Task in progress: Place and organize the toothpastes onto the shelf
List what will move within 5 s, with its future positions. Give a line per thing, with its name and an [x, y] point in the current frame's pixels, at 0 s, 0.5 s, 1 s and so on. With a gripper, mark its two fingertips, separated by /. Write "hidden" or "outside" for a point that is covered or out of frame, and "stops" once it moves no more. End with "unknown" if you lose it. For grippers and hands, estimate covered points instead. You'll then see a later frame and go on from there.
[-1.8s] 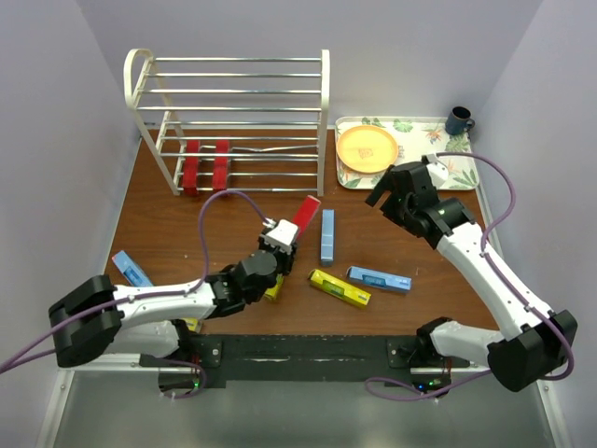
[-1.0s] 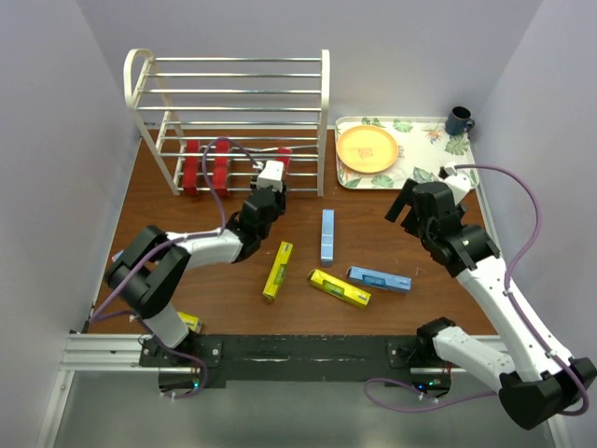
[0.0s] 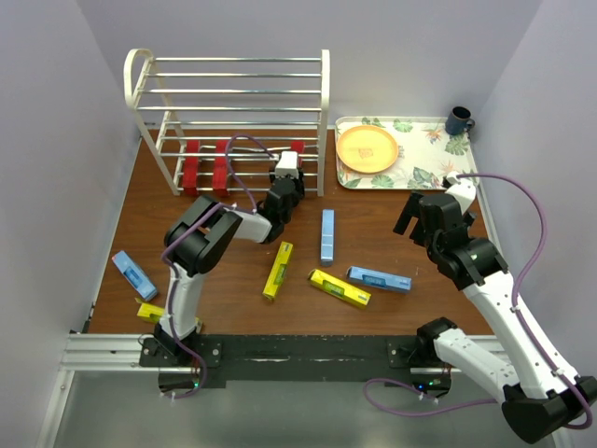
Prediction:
robot's left gripper: [286, 173]/[299, 174] [284, 170]/[306, 170] [273, 168]/[302, 168] [258, 192]/[286, 184] [259, 205]/[285, 194] [266, 200]/[291, 190] [270, 198]/[296, 188] [267, 200]/[294, 190] [248, 203]/[278, 199] [259, 241]/[288, 251] [259, 276]/[286, 291]
robot's right gripper: [404, 219]/[439, 232] [404, 219]/[440, 232] [404, 219]/[440, 232] [404, 220]/[439, 234] [403, 221]/[438, 234] [404, 221]/[438, 234] [404, 221]/[439, 234] [404, 221]/[439, 234] [382, 221]/[415, 230] [366, 223]/[397, 232] [360, 228]/[390, 237]

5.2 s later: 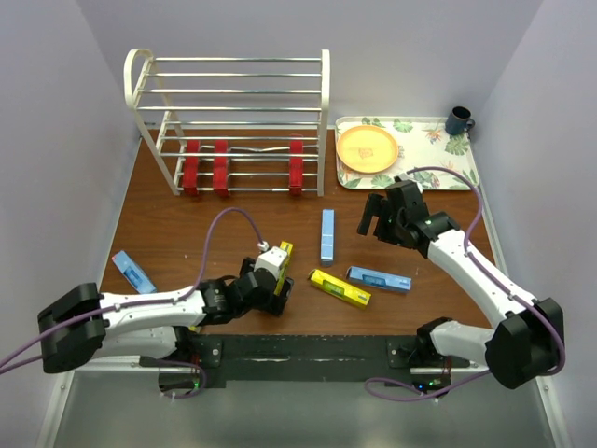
yellow toothpaste box: [278, 271] [280, 265] [282, 259] [264, 203] [224, 155] [186, 133] [182, 120] [183, 119] [183, 122] [183, 129] [183, 129]
robot's left gripper: [260, 283]/[285, 297] [264, 286]/[276, 291] [267, 278]/[277, 282] [258, 230]/[268, 233] [218, 184]/[229, 185] [179, 156]/[189, 156] [177, 142]/[187, 142] [177, 142]/[187, 143] [175, 143]/[187, 144] [167, 143]/[192, 145] [157, 145]/[191, 146]
robot's right gripper: [359, 229]/[390, 238] [359, 230]/[389, 238] [357, 228]/[387, 236] [358, 225]/[388, 233] [364, 223]/[395, 229] [367, 226]/[398, 231] stops

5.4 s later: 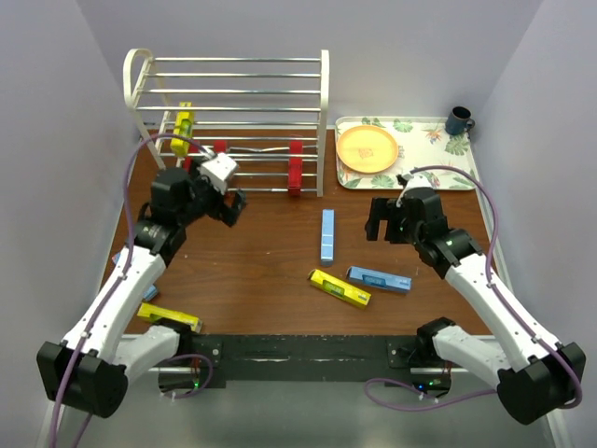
yellow toothpaste box: [340, 288] [340, 288] [340, 288] [340, 288] [336, 291] [330, 294] [320, 262] [292, 194] [258, 143] [231, 121] [226, 119]
robot's left gripper: [219, 180]/[246, 202] [306, 244]/[307, 277] [325, 262]/[317, 292] [325, 269]/[319, 291] [321, 276]/[316, 291] [306, 286]/[304, 297] [297, 263]/[299, 274] [265, 216]/[274, 223] [241, 171]/[253, 174] [222, 151]/[234, 151] [222, 145]/[233, 145]
robot's right gripper: [367, 226]/[399, 226] [375, 222]/[409, 223] [385, 227]/[420, 229] [387, 227]/[423, 228] [387, 226]/[422, 227] [379, 220]/[414, 221] [380, 215]/[414, 219] [382, 211]/[417, 216] [383, 213]/[418, 216] [385, 218]/[421, 219] [386, 220]/[421, 221]

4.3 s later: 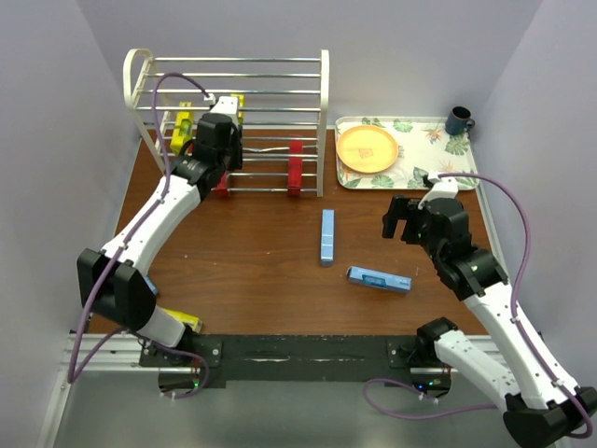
yellow toothpaste box: [234, 121] [226, 119] hidden hidden hidden [223, 129] [223, 129] [223, 129] [223, 129] hidden hidden
robot's left gripper: [226, 152]/[237, 153] [221, 147]/[233, 147] [223, 144]/[234, 143] [220, 143]/[239, 143] [207, 136]/[239, 134] [183, 155]/[219, 150] [181, 207]/[213, 195] [211, 163]/[244, 155] [211, 146]/[240, 140] [217, 139]/[231, 138] [218, 141]/[230, 142]
robot's right gripper: [385, 217]/[420, 218] [385, 219]/[421, 221] [386, 220]/[421, 221] [386, 220]/[421, 221] [386, 222]/[421, 223] [375, 219]/[409, 220] [360, 220]/[392, 218] [364, 217]/[396, 214] [367, 219]/[400, 216] stops

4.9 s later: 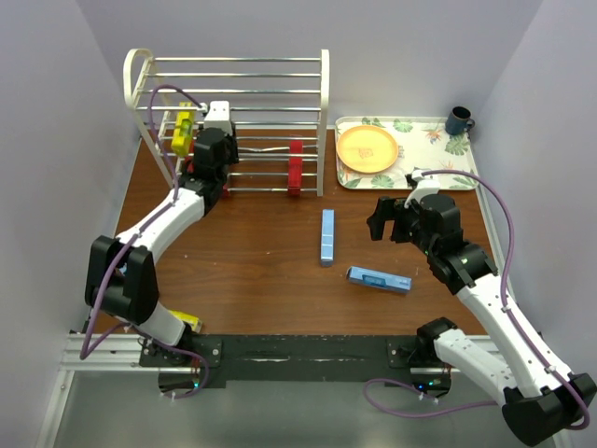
yellow toothpaste box with loose flap: [170, 317] [170, 317] [170, 317] [170, 317] [170, 317] [170, 317] [170, 317] [170, 317] [170, 317] [172, 315] [181, 308]
blue toothpaste box: [134, 275] [134, 275] [134, 275] [134, 275] [134, 275] hidden [134, 275] hidden hidden hidden [145, 265]
robot's left gripper: [219, 141]/[230, 141] [217, 142]/[229, 144] [205, 143]/[236, 146] [176, 142]/[213, 139] [156, 208]/[188, 188] [150, 252]/[179, 229] [145, 249]/[174, 226] [143, 296]/[162, 267] [140, 311]/[150, 280] [135, 314]/[143, 284] [154, 292]/[167, 263]
robot's right gripper: [369, 220]/[402, 217] [369, 220]/[402, 217] [369, 220]/[402, 217] [368, 220]/[401, 217] [365, 222]/[398, 217] [339, 237]/[366, 227] [296, 270]/[317, 250] [305, 265]/[327, 242] [314, 262]/[337, 238] [317, 260]/[341, 237] [318, 260]/[342, 237]

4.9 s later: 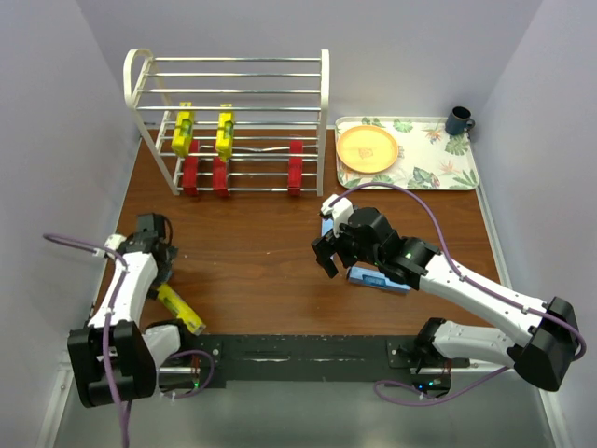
yellow toothpaste box with loose flap: [180, 309] [192, 303] [196, 301] [203, 299] [205, 299] [205, 299] [205, 299] [212, 301] [239, 292] [267, 285] [278, 282]
robot's left gripper: [153, 293]/[167, 263] [205, 257]/[226, 233] [177, 286]/[199, 262] [187, 281]/[209, 262] [267, 250]/[292, 244] [213, 247]/[243, 238] [195, 273]/[225, 264] [218, 281]/[237, 280] [293, 273]/[302, 280] [304, 273]/[315, 298] [263, 227]/[291, 239]
robot's right gripper: [318, 260]/[342, 237] [319, 261]/[343, 238] [319, 262]/[343, 239] [319, 261]/[343, 238] [320, 261]/[344, 238] [320, 262]/[344, 239] [320, 265]/[344, 242] [320, 265]/[344, 242] [326, 256]/[352, 235] [344, 247]/[376, 230] [333, 242]/[363, 223]

